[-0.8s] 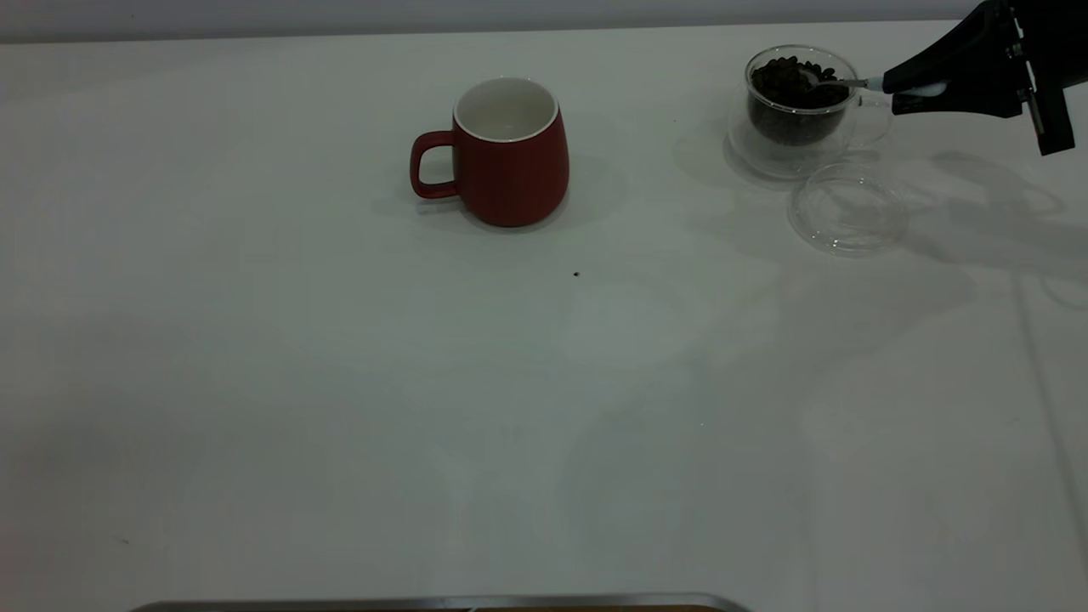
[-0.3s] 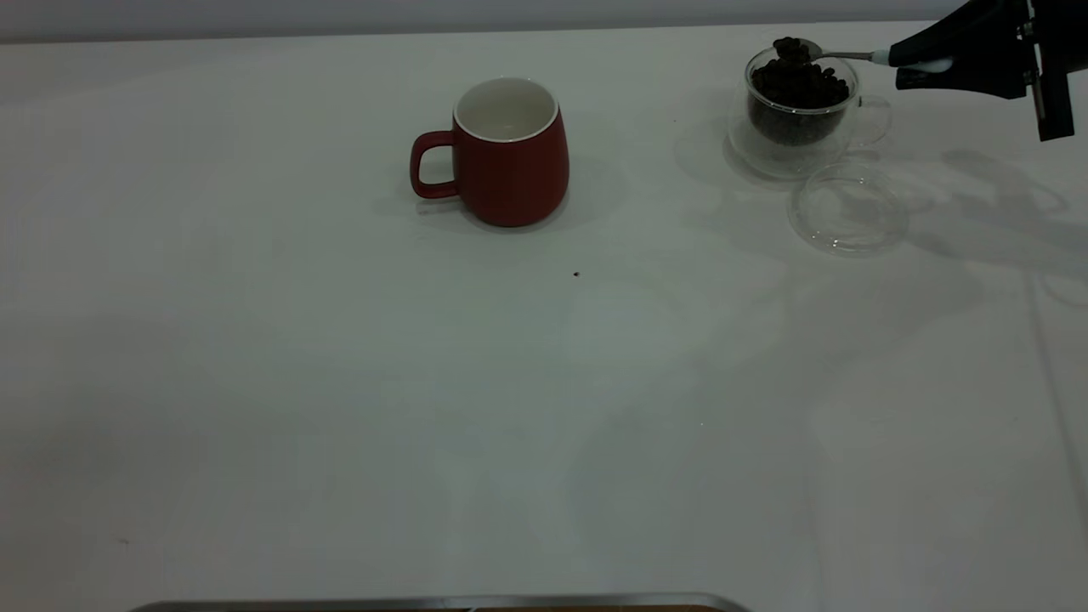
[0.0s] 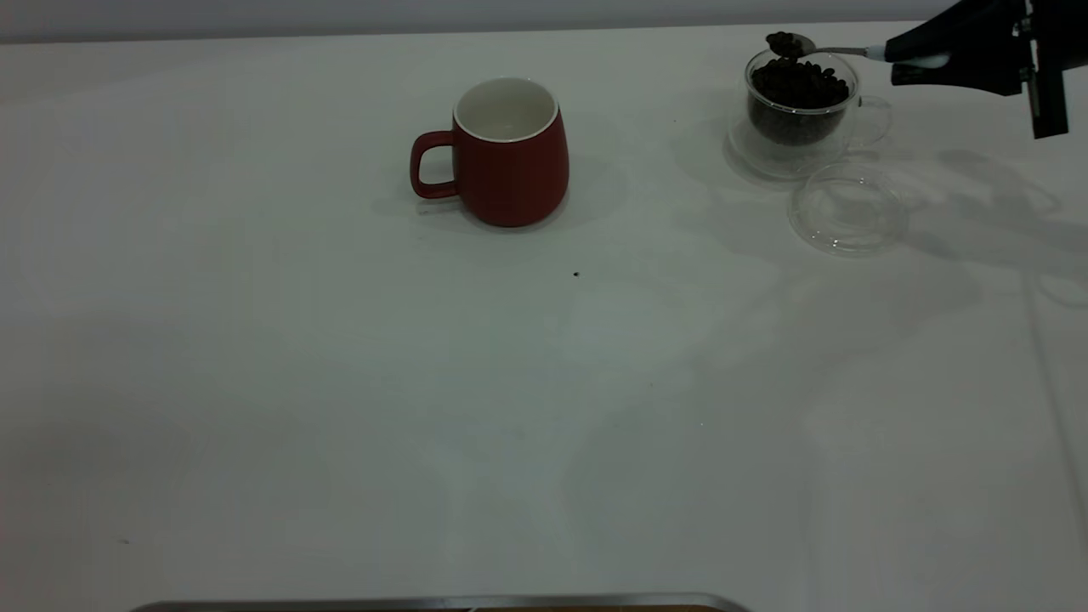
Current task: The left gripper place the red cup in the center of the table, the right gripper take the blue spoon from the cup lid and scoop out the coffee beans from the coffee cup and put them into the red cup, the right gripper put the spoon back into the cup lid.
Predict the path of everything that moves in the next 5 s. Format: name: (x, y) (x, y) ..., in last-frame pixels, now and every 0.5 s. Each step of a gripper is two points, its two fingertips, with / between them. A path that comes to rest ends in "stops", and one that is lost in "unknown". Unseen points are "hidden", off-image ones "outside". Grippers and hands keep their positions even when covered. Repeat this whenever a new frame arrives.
metal spoon with light blue handle: (860, 53) (746, 54) (598, 78) (587, 101) (576, 124) (607, 47) (776, 61) (850, 117) (876, 174) (884, 208) (861, 202)
robot's right gripper: (889, 57)/(892, 70) (782, 57)/(786, 70) (641, 80)/(646, 92) (595, 103)/(603, 113) (603, 137)/(612, 142) (611, 102)/(620, 107) (817, 55)/(825, 64) (942, 160)/(950, 170) (921, 197)/(929, 207) (913, 215)/(920, 225) (877, 202)/(885, 211)

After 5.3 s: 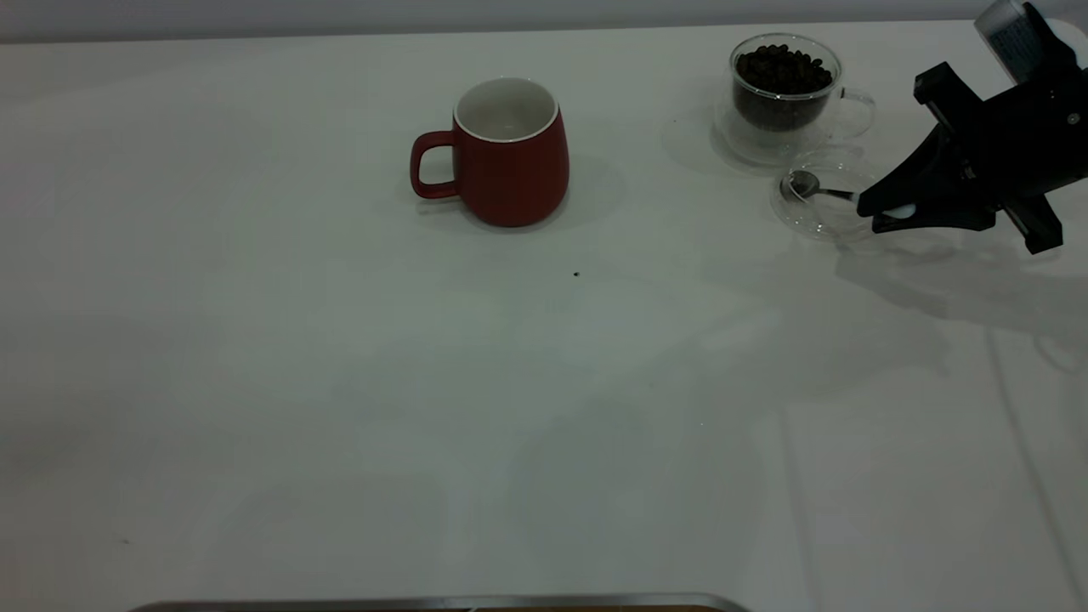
metal spoon with light blue handle: (847, 197) (840, 204) (851, 213) (861, 221) (850, 252) (842, 295) (865, 350) stops
clear glass cup lid: (830, 195) (830, 196) (842, 200) (854, 205) (858, 208) stops
robot's right gripper: (863, 209)/(871, 219) (854, 227)/(861, 237) (853, 234)/(860, 243) (852, 260)/(860, 270) (840, 256)/(859, 280) (843, 243)/(869, 272) (852, 218)/(879, 245) outside outside outside outside

